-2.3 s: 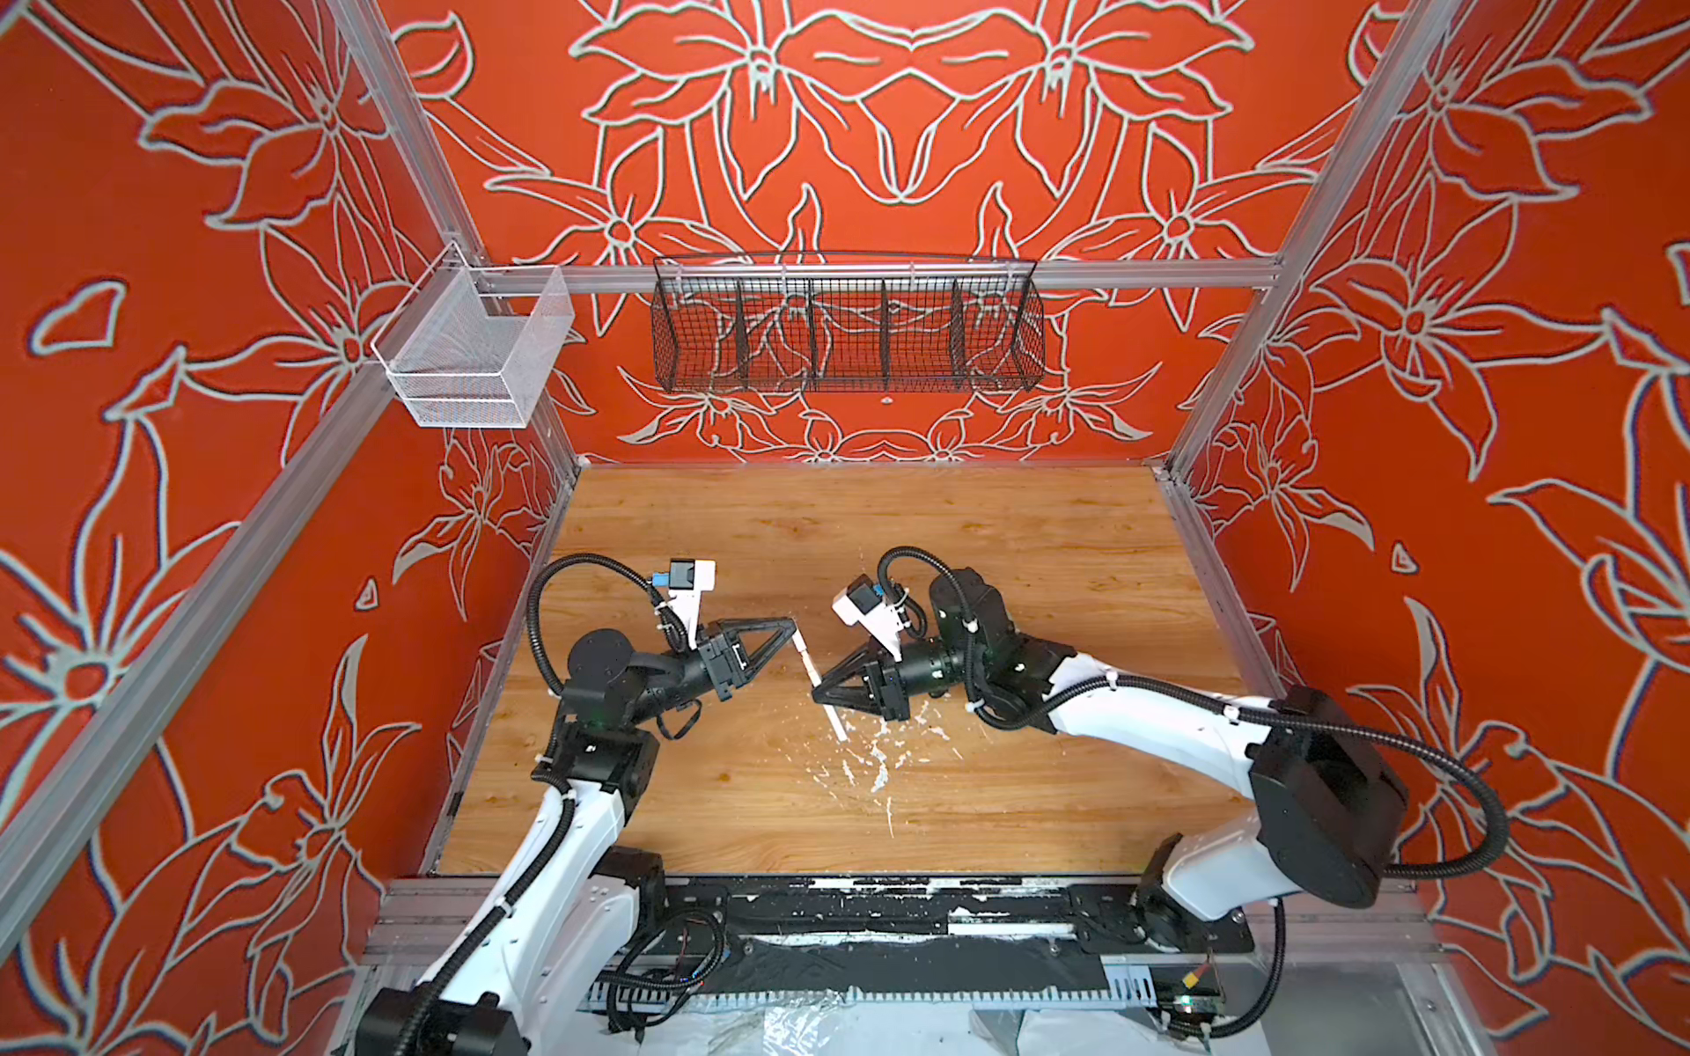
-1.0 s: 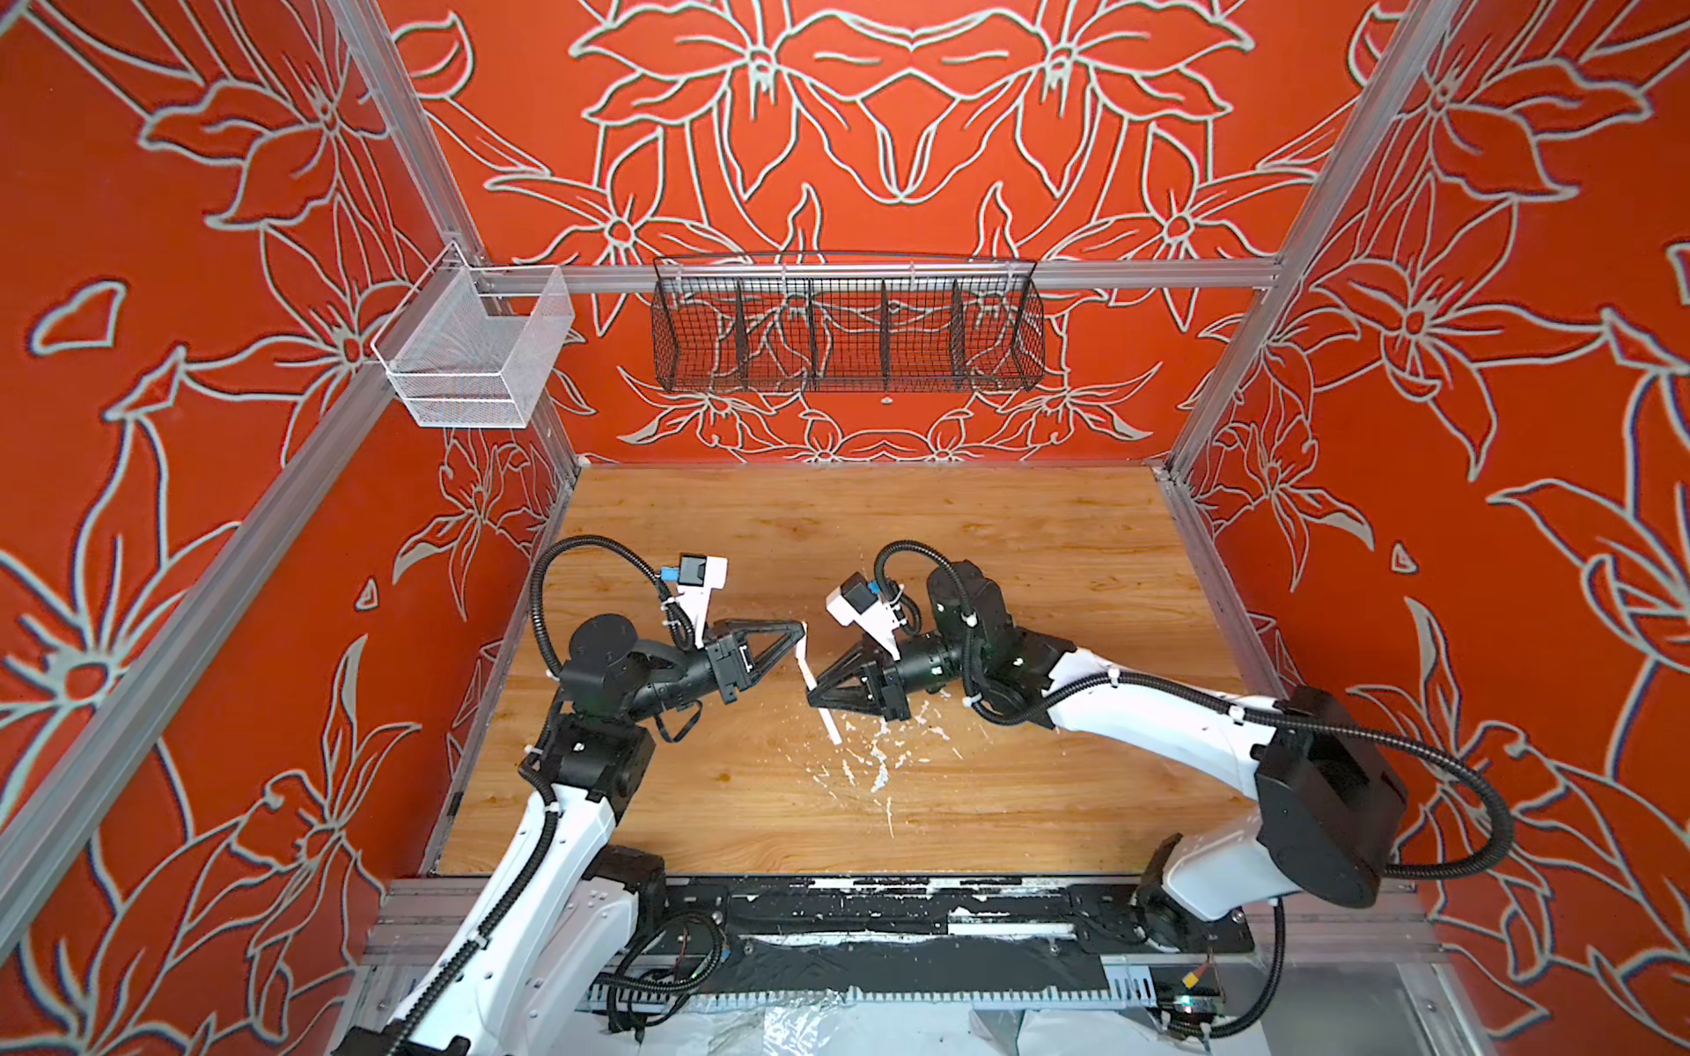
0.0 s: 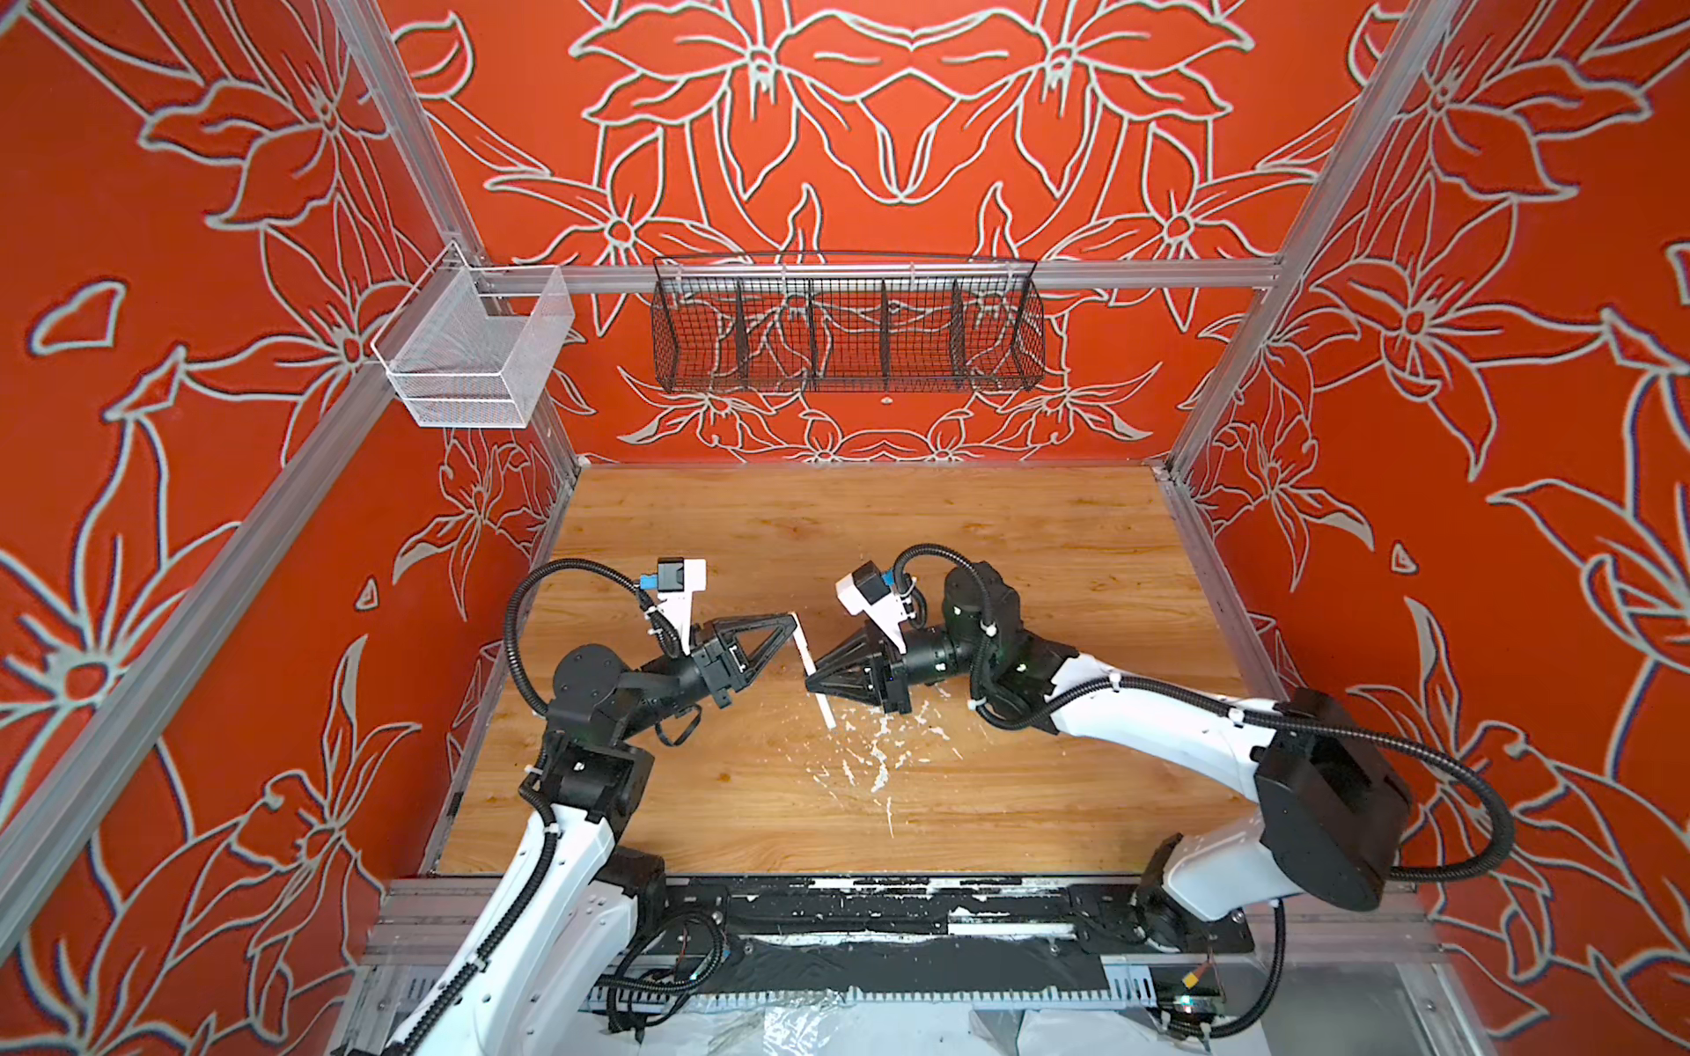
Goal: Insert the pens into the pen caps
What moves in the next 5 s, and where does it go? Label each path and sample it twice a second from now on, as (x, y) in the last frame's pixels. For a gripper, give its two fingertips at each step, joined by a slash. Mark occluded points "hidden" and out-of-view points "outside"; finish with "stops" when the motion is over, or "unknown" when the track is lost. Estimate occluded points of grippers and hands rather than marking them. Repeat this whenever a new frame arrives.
white pen: (816, 681) (816, 679) (816, 660) (818, 645) (821, 665) (819, 675) (828, 679) (865, 670) (901, 660) (932, 654) (940, 660)
pale peach pen cap: (798, 628) (799, 626) (802, 610) (805, 599) (804, 617) (800, 625) (800, 631) hidden hidden hidden (919, 634)
robot's left gripper: (793, 623)/(794, 625) (797, 621)/(798, 623) (805, 639)/(812, 649) (788, 616)/(800, 635) (795, 595)/(803, 612) (800, 610)/(801, 613) (800, 618)/(801, 621) (797, 617)/(799, 620) (736, 594)/(770, 601) (646, 614)/(704, 589) (620, 629)/(681, 600)
robot's right gripper: (808, 678)/(807, 671) (807, 676)/(806, 669) (807, 648)/(805, 640) (810, 646)/(809, 638) (812, 672)/(809, 665) (808, 676)/(806, 670) (810, 674)/(809, 668) (813, 675)/(812, 668) (856, 667)/(860, 662) (929, 655)/(935, 652) (931, 658)/(964, 637)

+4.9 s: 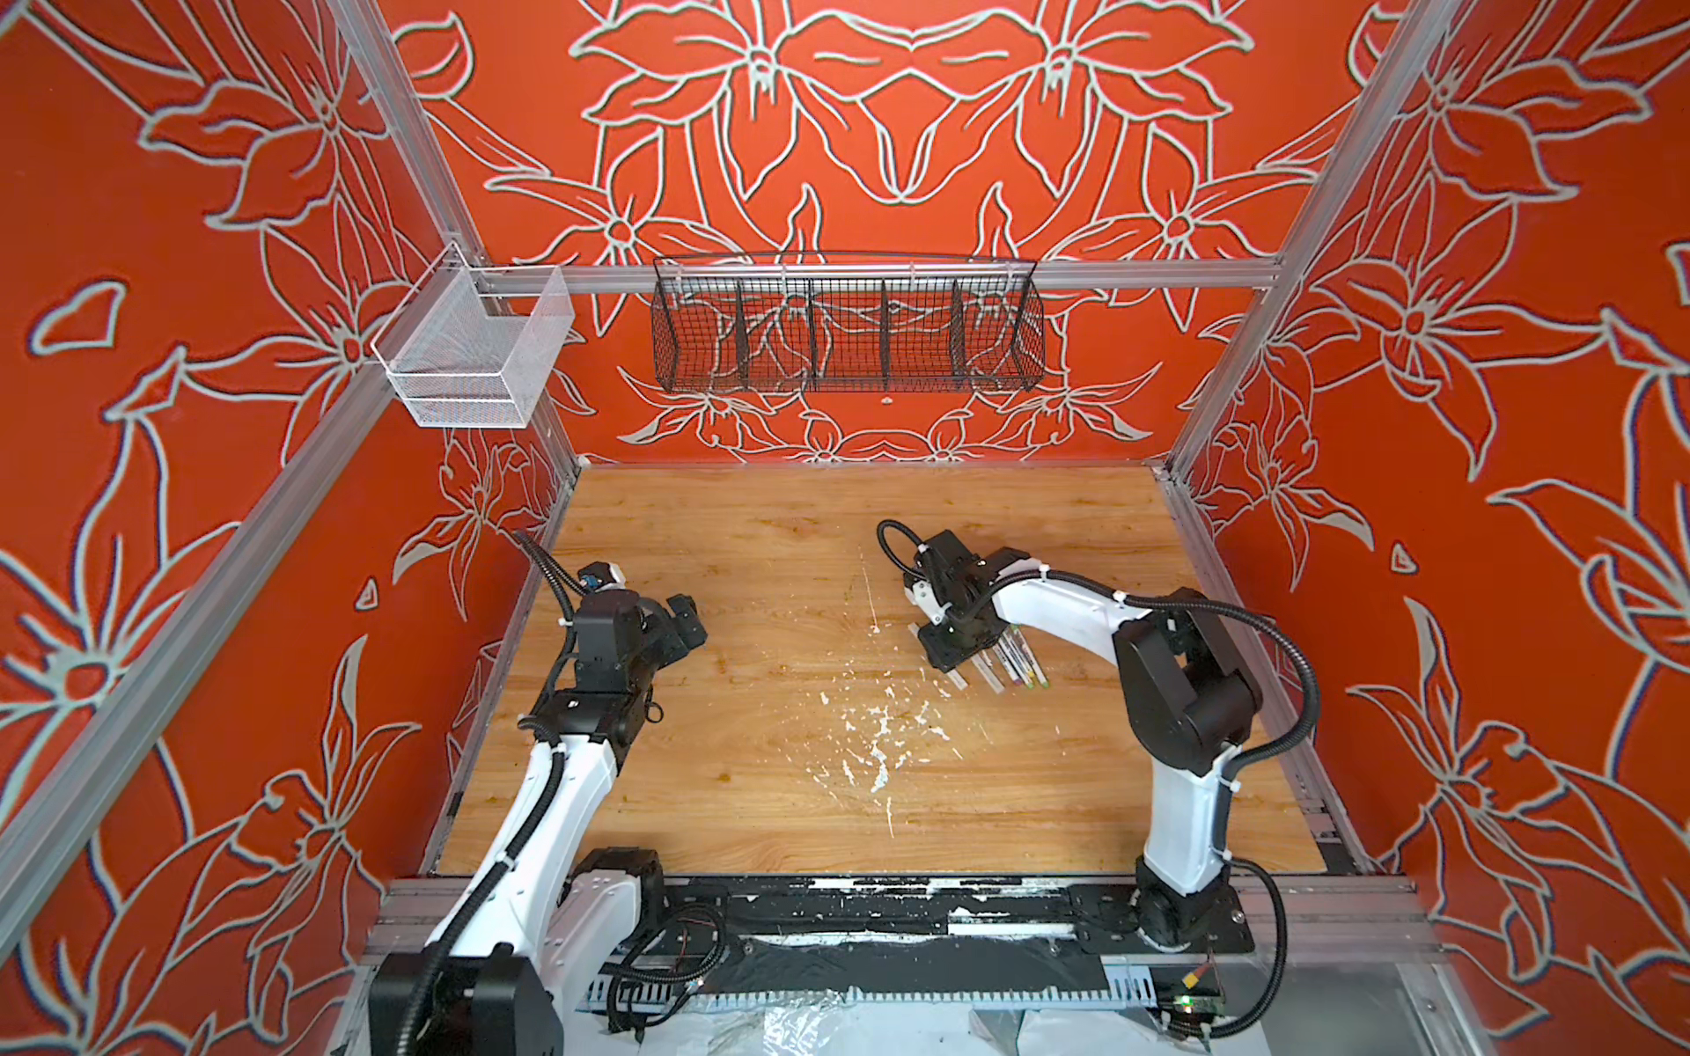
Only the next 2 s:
robot's left gripper: (626, 631)/(686, 601) (623, 638)/(685, 618) (652, 638)/(713, 633) stops
robot's right gripper: (935, 661)/(958, 647) (963, 622)/(1015, 593) (1017, 592)/(1076, 578) (1044, 626)/(1105, 619) (1079, 641)/(1143, 644)

